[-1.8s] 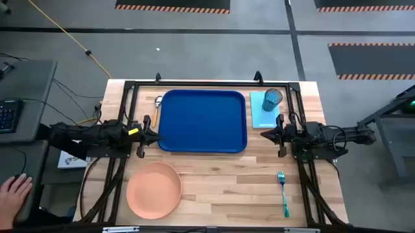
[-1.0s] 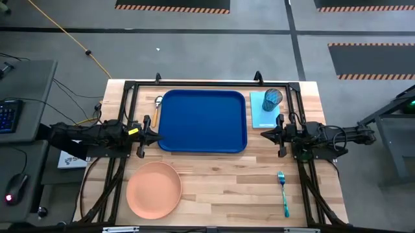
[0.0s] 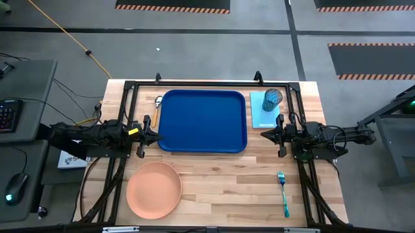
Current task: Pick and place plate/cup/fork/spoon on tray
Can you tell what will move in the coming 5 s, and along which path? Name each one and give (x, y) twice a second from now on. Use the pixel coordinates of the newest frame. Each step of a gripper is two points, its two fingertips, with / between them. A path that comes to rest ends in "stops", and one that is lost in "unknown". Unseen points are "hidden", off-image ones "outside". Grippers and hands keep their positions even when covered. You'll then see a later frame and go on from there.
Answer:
translucent blue cup: (272, 100) (272, 100) (272, 100) (272, 100) (272, 100) (272, 100) (272, 100) (272, 100) (272, 100) (255, 99) (243, 101)
robot's right gripper: (261, 134)/(261, 134) (261, 134)/(261, 134) (261, 134)/(261, 134) (261, 134)/(261, 134) (265, 130)/(265, 130) (267, 102)/(271, 98) (264, 96)/(272, 92) (262, 102)/(269, 98) (265, 101)/(267, 100) (247, 93)/(247, 93) (232, 108)/(232, 108)

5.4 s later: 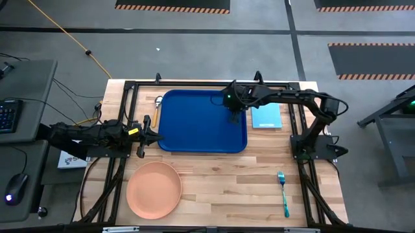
robot's left gripper: (164, 138)/(164, 138) (164, 138)/(164, 138) (164, 138)/(164, 138) (164, 138)/(164, 138) (164, 138)/(164, 138) (164, 138)/(164, 138) (164, 138)/(164, 138) (164, 134)/(164, 134) (159, 113)/(160, 114) (153, 102)/(160, 106) (150, 106)/(158, 108)
robot's right gripper: (232, 108)/(232, 108) (233, 107)/(233, 107) (233, 107)/(233, 106) (231, 107)/(232, 105) (230, 102)/(232, 98) (238, 106)/(239, 102) (247, 109)/(248, 104) (247, 105)/(248, 100) (248, 101)/(250, 97) (244, 103)/(246, 99) (246, 98)/(249, 94)

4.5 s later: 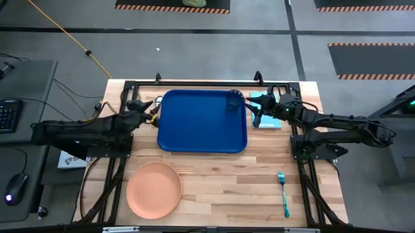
spoon with wooden handle: (156, 111) (156, 111) (156, 111) (156, 111) (159, 112) (166, 113) (172, 114) (189, 122) (201, 126) (206, 127) (207, 125)
robot's left gripper: (153, 102)/(160, 106) (150, 106)/(158, 108) (152, 105)/(159, 107) (153, 105)/(159, 106) (154, 105)/(154, 105) (153, 94)/(154, 94) (173, 110)/(173, 110) (191, 123)/(191, 124) (202, 126)/(202, 126) (207, 126)/(207, 127) (209, 124)/(208, 126)
robot's right gripper: (244, 103)/(246, 99) (246, 98)/(249, 94) (246, 97)/(249, 94) (246, 97)/(249, 94) (246, 97)/(249, 94) (246, 97)/(249, 93) (240, 121)/(239, 116) (219, 127)/(217, 117) (201, 135)/(199, 123) (198, 139)/(196, 127) (198, 134)/(198, 132)

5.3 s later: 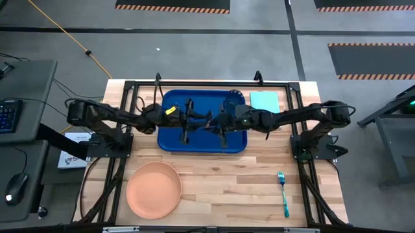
spoon with wooden handle: (207, 121) (227, 116) (232, 112) (224, 112) (221, 111) (219, 112) (215, 115) (203, 116) (209, 127) (213, 131) (219, 130)
robot's left gripper: (208, 118)/(207, 123) (194, 106)/(195, 110) (199, 104)/(201, 108) (211, 103)/(214, 110) (213, 103)/(218, 111) (210, 100)/(216, 108) (213, 104)/(213, 104) (205, 108)/(205, 108) (209, 117)/(209, 117) (217, 121)/(217, 121) (215, 116)/(215, 120)
robot's right gripper: (204, 129)/(204, 127) (235, 124)/(236, 123) (236, 122)/(237, 121) (225, 117)/(226, 116) (222, 116)/(224, 115) (216, 122)/(217, 120) (215, 125)/(217, 123) (222, 131)/(224, 127) (212, 136)/(213, 130) (210, 135)/(211, 131) (214, 131)/(214, 131)

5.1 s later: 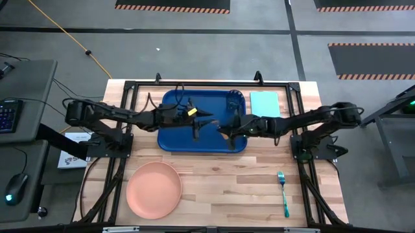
spoon with wooden handle: (220, 129) (239, 128) (231, 126) (231, 124) (232, 124) (233, 123) (234, 125) (233, 129) (228, 129) stops
robot's left gripper: (212, 114)/(213, 119) (199, 108)/(200, 115) stops
robot's right gripper: (217, 130)/(217, 129) (236, 129)/(236, 128) (228, 127)/(228, 127) (229, 126)/(229, 126) (231, 124)/(231, 123) (231, 124)/(232, 124) (232, 125)/(233, 124) (233, 124)/(235, 124) (233, 124)/(235, 123) (224, 127)/(226, 125) (225, 126)/(230, 122)

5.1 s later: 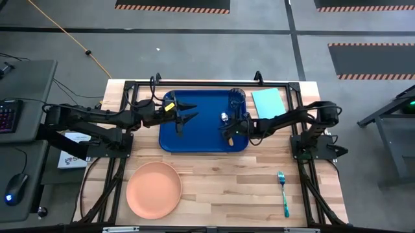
spoon with wooden handle: (228, 129) (229, 128) (230, 127) (227, 129) (221, 129) (214, 120) (207, 114) (206, 112) (203, 109) (196, 100) (191, 92)
robot's left gripper: (197, 107)/(198, 113) (197, 107)/(198, 113) (197, 107)/(198, 113) (196, 107)/(198, 113) (190, 105)/(192, 112) (192, 102)/(194, 108) (204, 114)/(203, 119) (208, 118)/(206, 123) (206, 117)/(206, 117) (196, 107)/(196, 108) (194, 98)/(194, 99)
robot's right gripper: (223, 126)/(229, 121) (223, 125)/(229, 120) (225, 124)/(227, 123) (222, 124)/(222, 124) (217, 128)/(217, 128) (213, 117)/(213, 117) (203, 112)/(203, 112) (203, 111)/(203, 111) (203, 110)/(203, 109) (202, 110)/(204, 104) (206, 102)/(211, 96)

